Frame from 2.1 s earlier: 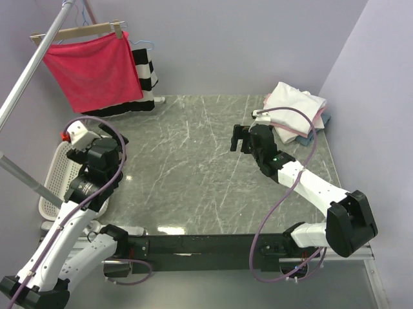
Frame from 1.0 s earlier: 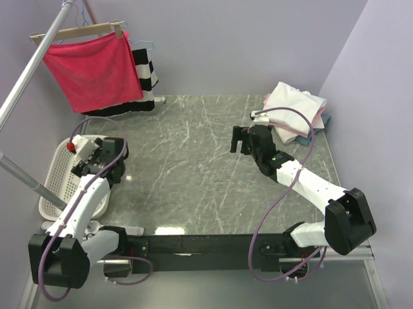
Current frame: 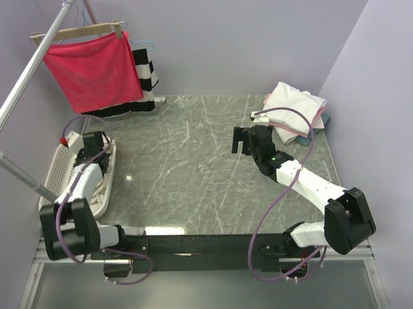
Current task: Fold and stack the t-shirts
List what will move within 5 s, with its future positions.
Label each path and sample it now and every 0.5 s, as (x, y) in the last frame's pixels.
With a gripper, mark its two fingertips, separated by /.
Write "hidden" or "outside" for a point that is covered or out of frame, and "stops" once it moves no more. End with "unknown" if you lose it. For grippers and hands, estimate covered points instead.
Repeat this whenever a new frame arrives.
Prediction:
cream t-shirt: (88, 182) (118, 135) (184, 120) (198, 151) (197, 157) (197, 157) (198, 155) (199, 149) (202, 149) (204, 162) (205, 177)
robot's left gripper: (98, 160)/(98, 160) (96, 85)/(96, 85) (177, 74)/(177, 74) (193, 134)/(201, 134) (180, 143)/(189, 142) (170, 145)/(178, 144) (174, 148)/(174, 148) (158, 121)/(158, 121) (127, 109)/(127, 109) (113, 109)/(113, 109) (147, 145)/(147, 145)
robot's right gripper: (235, 141)/(255, 141) (233, 141)/(254, 141) (234, 141)/(255, 142) (241, 140)/(262, 142) (222, 148)/(241, 147) (223, 147)/(239, 147) (230, 141)/(230, 141) (241, 118)/(241, 118) (275, 115)/(275, 115) (312, 129)/(312, 129) (256, 117)/(256, 117)

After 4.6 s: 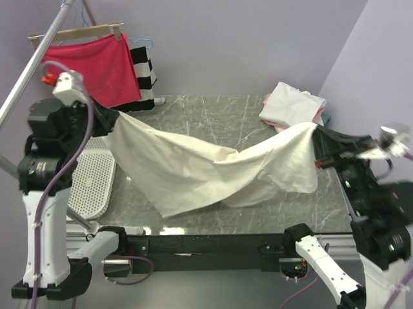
cream t-shirt: (206, 165) (205, 181) (205, 184) (203, 184) (203, 184) (203, 184) (202, 185) (208, 178) (212, 157) (205, 133) (200, 108)
robot's left gripper: (118, 111)/(118, 111) (149, 152)/(153, 149) (161, 153)/(175, 150) (175, 201)/(190, 201) (179, 214)/(195, 216) (188, 213)/(200, 216) (192, 219)/(198, 220) (197, 188)/(197, 188) (149, 120)/(149, 120) (131, 98)/(131, 98) (133, 74)/(133, 74)
robot's right gripper: (309, 118)/(309, 118) (248, 128)/(248, 128) (249, 122)/(249, 122) (245, 124)/(245, 124) (245, 125)/(245, 125) (245, 125)/(245, 125) (245, 126)/(245, 126) (249, 123)/(249, 123) (281, 94)/(281, 94) (276, 72)/(276, 72) (272, 56)/(272, 56)

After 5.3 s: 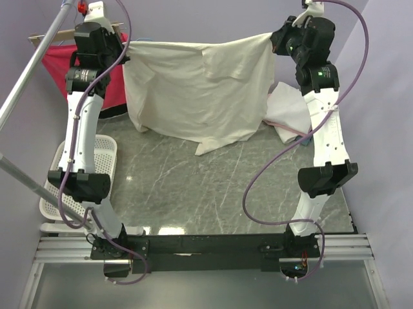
cream t-shirt: (199, 90) (195, 110) (204, 142) (202, 114) (198, 98) (197, 127) (196, 153) (194, 168) stops
robot's left gripper: (125, 47)/(125, 47) (129, 76)/(129, 76) (133, 114)/(133, 114) (151, 79)/(151, 79) (129, 33)/(129, 33) (150, 132)/(150, 132) (155, 174)/(160, 172) (146, 167)/(168, 162) (134, 146)/(152, 136) (131, 141)/(148, 131) (131, 145)/(147, 135)
robot's right gripper: (272, 34)/(272, 34) (269, 86)/(269, 86) (271, 102)/(271, 102) (252, 65)/(252, 65) (275, 28)/(275, 28) (253, 147)/(253, 147) (250, 176)/(257, 177) (248, 159)/(265, 163) (232, 116)/(247, 119) (223, 115)/(236, 116) (226, 111)/(240, 114)

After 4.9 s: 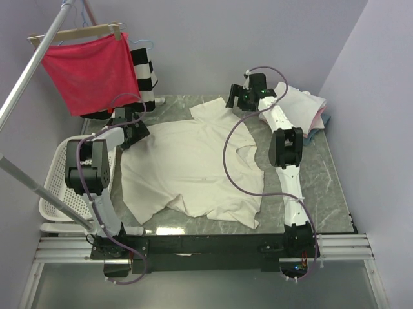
cream t-shirt: (192, 167) (192, 167) (192, 167) (193, 168) (194, 169) (196, 171) (201, 172) (204, 173) (204, 173) (203, 172) (201, 170)
robot's left gripper: (130, 146)/(146, 135) (131, 142)/(148, 132) (132, 141)/(149, 131) (135, 142)/(151, 132) (141, 144)/(158, 135) (142, 142)/(159, 134) (143, 143)/(161, 135) (136, 141)/(154, 133) (138, 140)/(154, 133) (148, 139)/(153, 138) (146, 128)/(146, 128)
robot's right gripper: (226, 107)/(240, 110) (224, 115)/(239, 118) (216, 123)/(231, 126) (225, 130)/(242, 134) (233, 140)/(250, 144) (237, 148)/(254, 152) (252, 148)/(270, 152) (249, 129)/(267, 132) (229, 119)/(248, 120) (230, 122)/(248, 123) (229, 125)/(246, 126)

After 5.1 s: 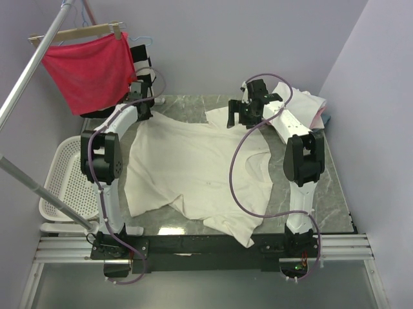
cream t-shirt: (200, 169) (196, 166) (199, 169) (204, 173) (208, 177) stops
robot's left gripper: (144, 118)/(144, 118) (129, 126)/(146, 123) (144, 149)/(162, 145) (164, 162)/(183, 159) (132, 145)/(150, 137) (141, 146)/(154, 140) (149, 140)/(149, 140) (138, 121)/(138, 121) (134, 126)/(134, 126) (133, 130)/(133, 130) (135, 133)/(135, 133)
robot's right gripper: (228, 127)/(246, 128) (222, 131)/(239, 132) (210, 154)/(226, 157) (228, 175)/(247, 178) (224, 156)/(242, 157) (224, 159)/(242, 160) (228, 139)/(247, 141) (238, 119)/(254, 121) (242, 113)/(259, 113) (243, 119)/(259, 120) (248, 121)/(255, 121)

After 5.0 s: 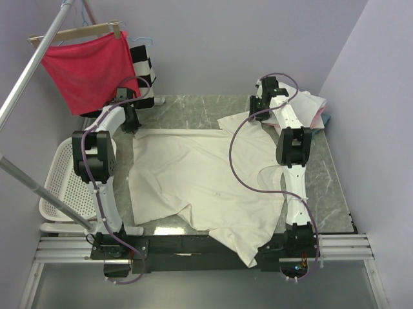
cream t-shirt: (208, 179) (208, 177) (208, 167) (209, 168) (210, 176) (210, 179) stops
robot's left gripper: (135, 133)/(135, 133) (136, 132)/(136, 132) (132, 115)/(132, 115) (134, 126)/(134, 126) (133, 143)/(133, 143) (126, 158)/(126, 158) (118, 160)/(133, 154) (141, 141)/(154, 136) (150, 146)/(163, 143) stops
robot's right gripper: (248, 121)/(254, 121) (252, 121)/(252, 121) (258, 95)/(258, 95) (256, 111)/(256, 111) (263, 129)/(263, 129) (269, 159)/(269, 159) (262, 159)/(274, 164) (249, 141)/(259, 145) (239, 136)/(247, 138) (243, 144)/(243, 144) (242, 149)/(242, 149)

